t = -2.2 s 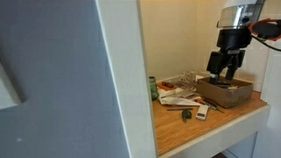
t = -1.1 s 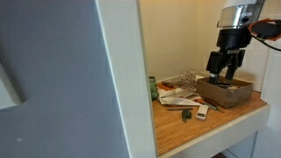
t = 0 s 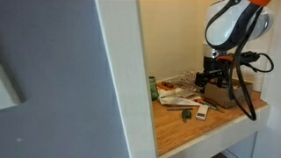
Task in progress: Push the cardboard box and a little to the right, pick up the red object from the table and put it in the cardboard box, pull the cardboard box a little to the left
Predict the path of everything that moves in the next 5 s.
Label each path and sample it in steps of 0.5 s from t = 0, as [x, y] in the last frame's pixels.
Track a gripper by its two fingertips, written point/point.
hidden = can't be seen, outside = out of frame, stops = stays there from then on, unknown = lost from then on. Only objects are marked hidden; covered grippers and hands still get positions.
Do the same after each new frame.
gripper: [218, 87]/[202, 93] [213, 91]/[199, 96] [215, 92]/[201, 97] [215, 93]/[201, 97] [220, 96]/[208, 101] [217, 96]/[210, 99] [219, 94]/[214, 97] [221, 94]/[215, 98] [218, 98]/[212, 101] [216, 99]/[210, 102] [215, 100]/[208, 103]

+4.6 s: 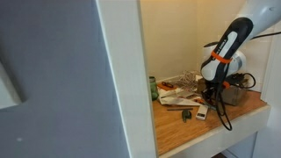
red and black tool: [210, 102] [210, 102] [210, 102] [210, 102] [210, 102] [210, 102] [210, 101] [210, 101] [210, 101] [210, 100] [210, 96]

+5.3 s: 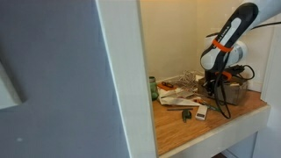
red and black tool: [209, 93] [213, 79] [221, 71] [227, 70] [227, 74] [227, 77] [227, 80] hidden hidden hidden hidden
gripper: [213, 93]/[210, 95] [216, 80]/[213, 81] [227, 69]/[224, 71] [234, 71]/[231, 73] [232, 75]/[229, 77] [234, 78]/[230, 79] [234, 78]/[229, 81] [237, 72]/[226, 79] [234, 66]/[222, 73] [232, 72]/[222, 79] [229, 79]/[220, 84]

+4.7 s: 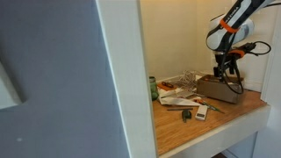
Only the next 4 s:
brown cardboard box: [220, 88] [220, 88] [220, 88] [221, 88] [224, 90] stops
gripper: [232, 74]/[222, 81] [229, 81]/[220, 86] [228, 86]/[219, 90] [227, 88]/[217, 91] [224, 89]/[213, 92] [222, 88]/[210, 91] [221, 77]/[209, 80] [221, 69]/[206, 73] [230, 57]/[213, 63]

